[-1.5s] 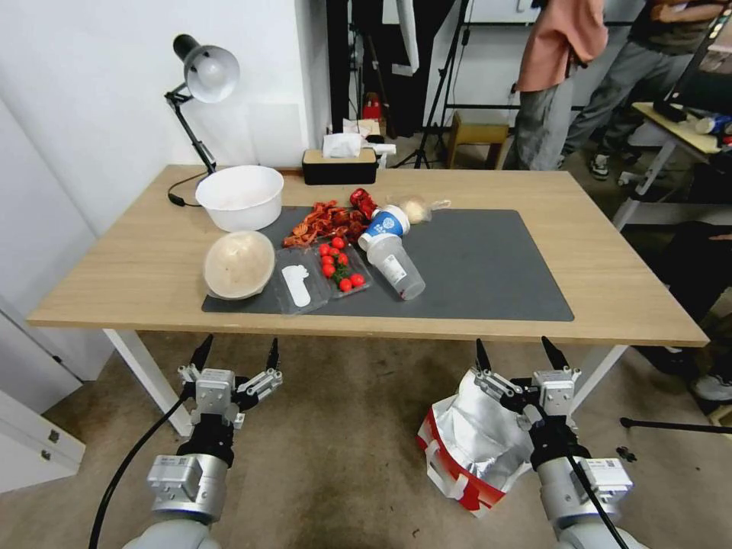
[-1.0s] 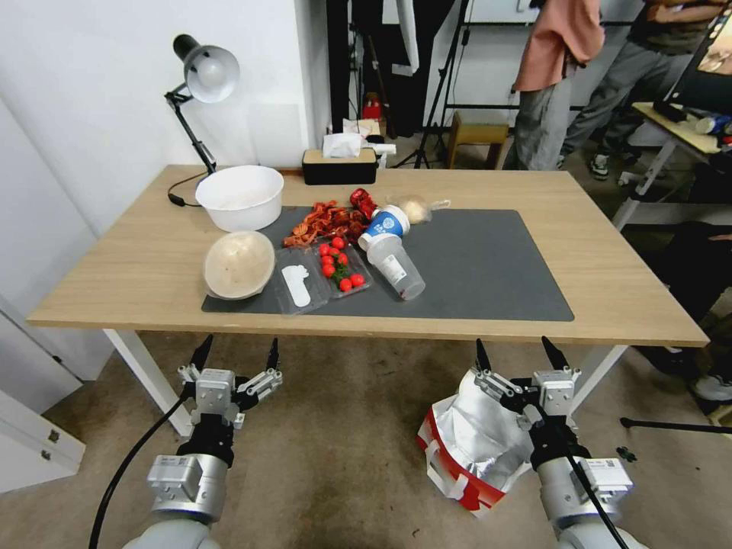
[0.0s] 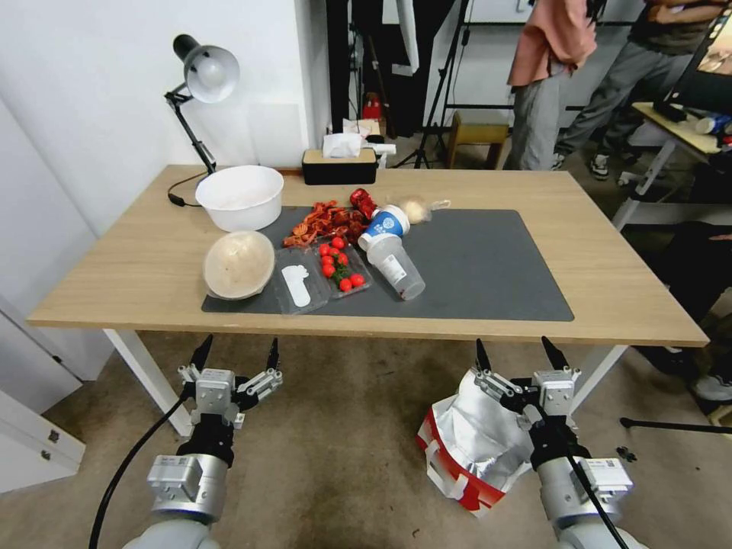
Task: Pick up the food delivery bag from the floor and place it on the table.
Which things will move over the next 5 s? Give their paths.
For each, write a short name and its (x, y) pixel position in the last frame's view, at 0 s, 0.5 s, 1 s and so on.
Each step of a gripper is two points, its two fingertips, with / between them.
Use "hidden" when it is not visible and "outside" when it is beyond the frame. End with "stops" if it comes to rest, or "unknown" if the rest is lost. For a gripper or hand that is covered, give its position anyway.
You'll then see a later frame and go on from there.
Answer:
red and white delivery bag: (477, 444) (477, 444) (477, 444) (477, 444) (477, 442) (480, 439) (482, 435) (484, 432) (487, 430) (489, 427) (492, 424)
robot's left gripper: (215, 335)/(277, 339) (238, 335)/(296, 330) (256, 334)/(310, 325) (253, 327)/(307, 322) (234, 328)/(289, 323) stops
robot's right gripper: (542, 338)/(479, 341) (523, 355)/(467, 357) (527, 349)/(470, 352) (528, 348)/(471, 352) (533, 348)/(475, 352) (533, 346)/(475, 350) (530, 347)/(473, 352) (526, 348)/(470, 353) stops

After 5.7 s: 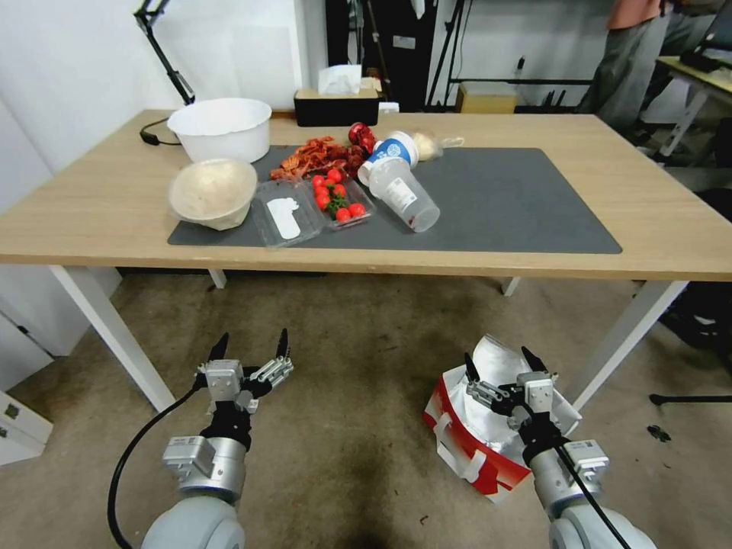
red and white delivery bag: (496, 420) (499, 417) (501, 414) (504, 411) (508, 407) (511, 404) (514, 400) (518, 396) (521, 392) (523, 388) (524, 385)

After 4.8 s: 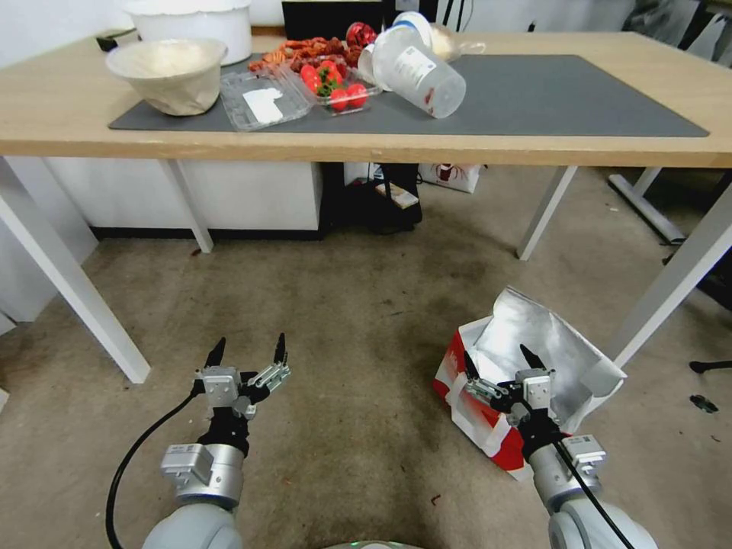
red and white delivery bag: (524, 385) (524, 385) (524, 385) (524, 385) (524, 385) (524, 385) (524, 385) (524, 385) (525, 385) (511, 390) (498, 395)
robot's right gripper: (520, 346)/(466, 353) (521, 346)/(467, 352) (522, 348)/(467, 355) (526, 337)/(472, 346) (558, 285)/(516, 308) (543, 290)/(510, 315) (534, 301)/(506, 326) (531, 316)/(517, 328) (522, 324)/(522, 324) (506, 328)/(505, 328) (483, 321)/(483, 322)

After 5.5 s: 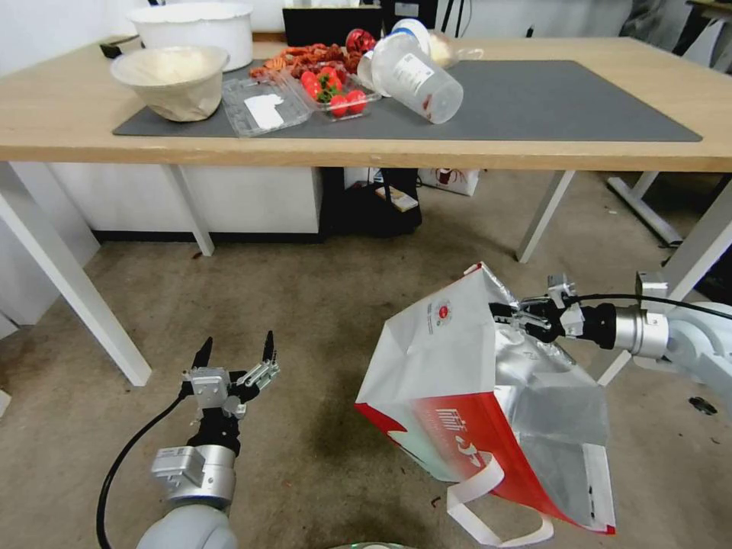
red and white delivery bag: (484, 399) (482, 420) (475, 433) (474, 438) (474, 442) stops
robot's left gripper: (214, 338)/(272, 332) (212, 337)/(269, 331) (209, 336)/(267, 330) (207, 336)/(264, 328) (205, 335)/(262, 324) stops
robot's right gripper: (477, 312)/(477, 312) (472, 329)/(472, 329) (463, 340)/(463, 340) (461, 346)/(461, 346) stops

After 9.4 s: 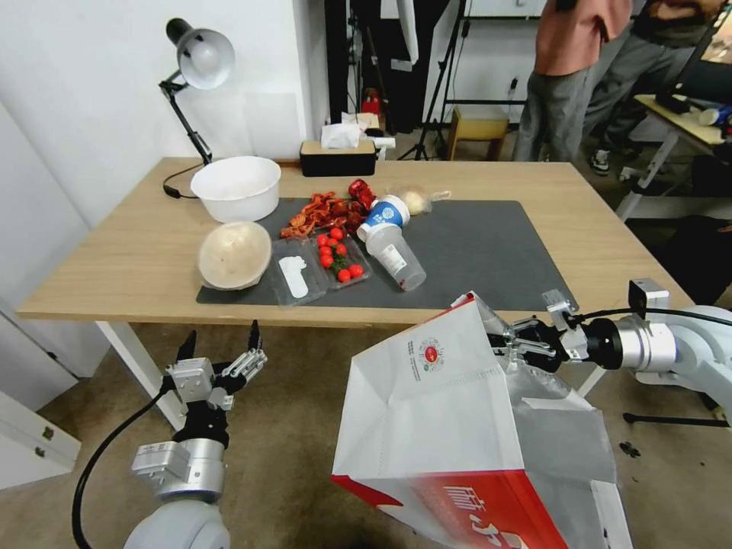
red and white delivery bag: (474, 442) (472, 440) (471, 439) (471, 405) (471, 371) (467, 300) (476, 210) (528, 197) (516, 199) stops
robot's left gripper: (198, 331)/(257, 321) (197, 332)/(256, 321) (196, 334)/(255, 322) (193, 334)/(252, 323) (191, 334)/(250, 322) (188, 333)/(247, 321) stops
robot's right gripper: (465, 345)/(465, 345) (464, 343)/(464, 343) (463, 343)/(463, 343) (468, 338)/(468, 338) (479, 307)/(479, 307) (493, 205)/(493, 205) (545, 123)/(545, 123) (589, 149)/(588, 149) (567, 173)/(566, 173) (566, 172)/(566, 172) (583, 163)/(560, 151)

